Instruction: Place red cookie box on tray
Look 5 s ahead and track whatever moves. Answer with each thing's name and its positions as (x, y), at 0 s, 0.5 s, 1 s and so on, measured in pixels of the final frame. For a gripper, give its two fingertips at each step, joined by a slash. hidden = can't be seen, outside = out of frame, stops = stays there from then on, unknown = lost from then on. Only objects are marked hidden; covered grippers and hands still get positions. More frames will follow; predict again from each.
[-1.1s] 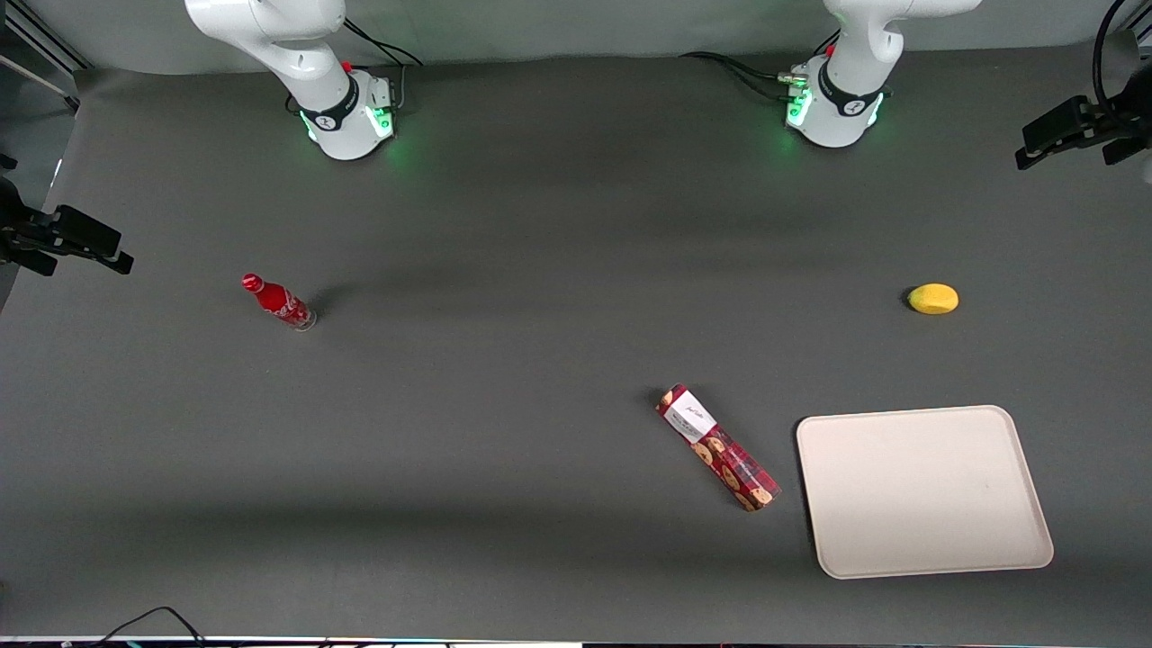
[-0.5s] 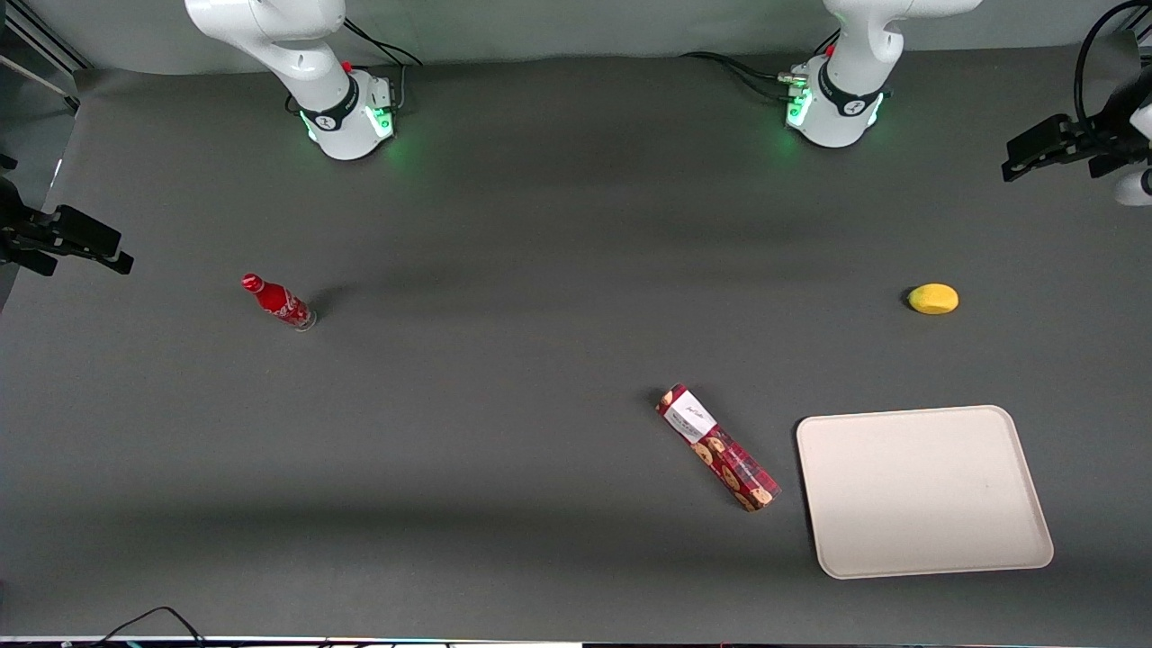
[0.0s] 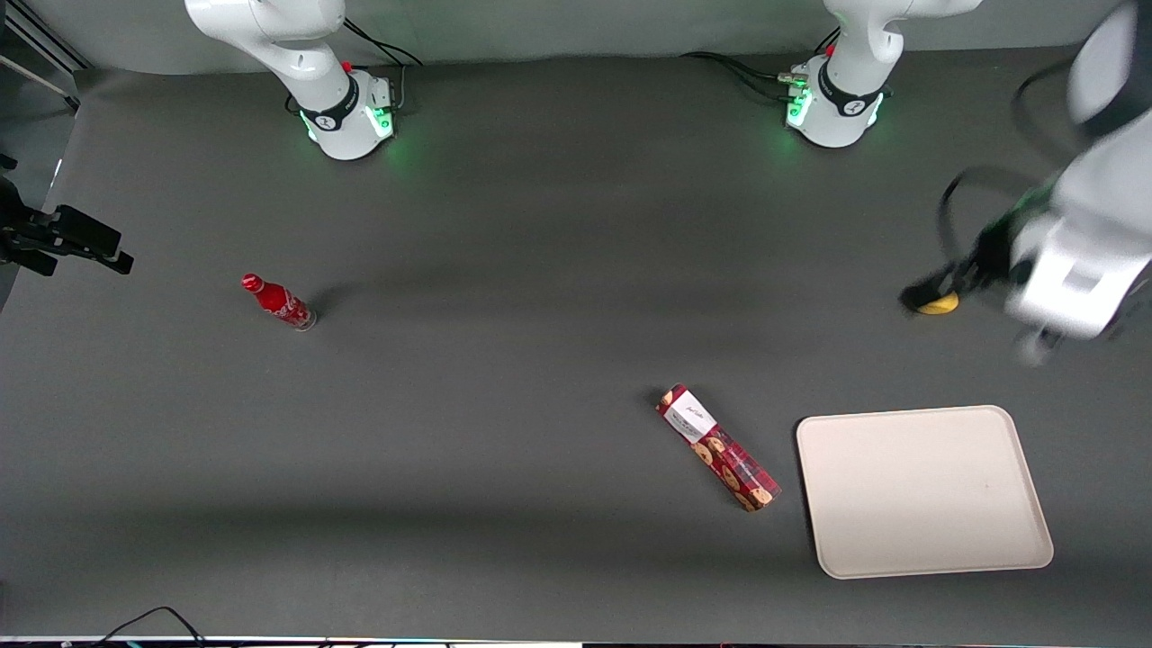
red cookie box: (716, 446) (716, 446) (716, 446) (719, 445) (743, 444) (831, 418) (965, 396) (1081, 415) (1071, 440) (1040, 466) (1022, 481)
gripper: (905, 306)/(971, 278) (775, 450)/(814, 412) (715, 455)/(751, 422) (717, 435)/(725, 427) (730, 436)/(731, 435) (816, 407)/(817, 406) (1019, 341)/(1021, 340) (1140, 381)/(1142, 381) (1034, 445)/(1036, 445) (1032, 465)/(1034, 465) (1021, 457)/(1067, 454)

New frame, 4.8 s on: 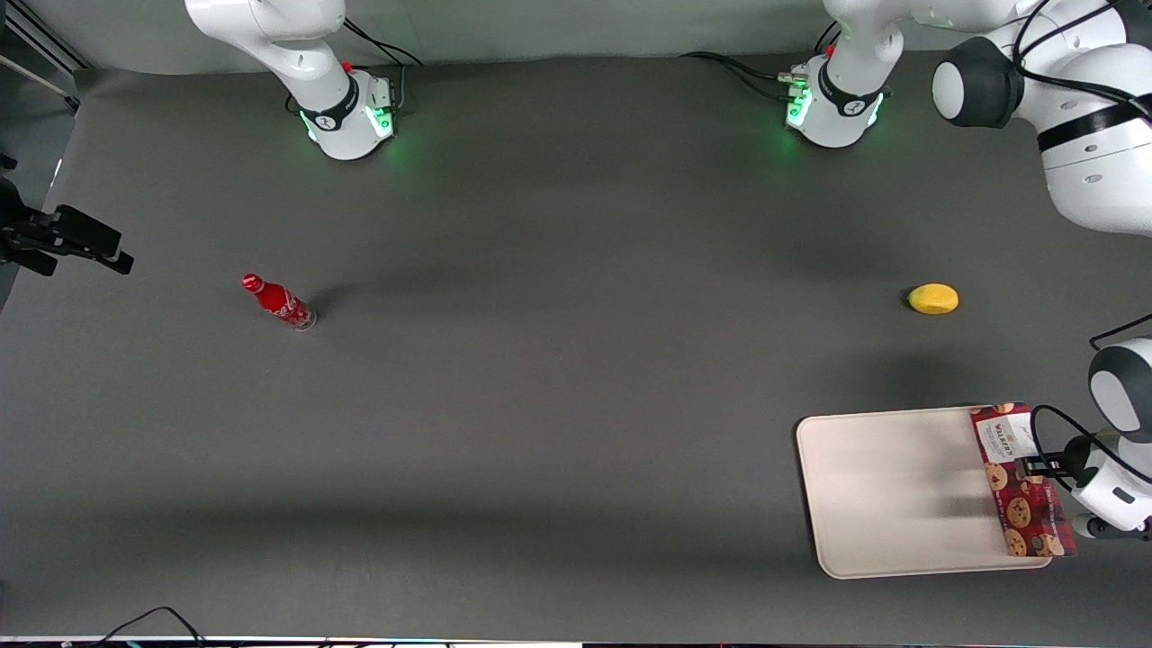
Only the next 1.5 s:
gripper: (1019, 467)/(1046, 465) (1060, 419)/(1127, 414) (1100, 289)/outside (973, 202)/(1056, 202)

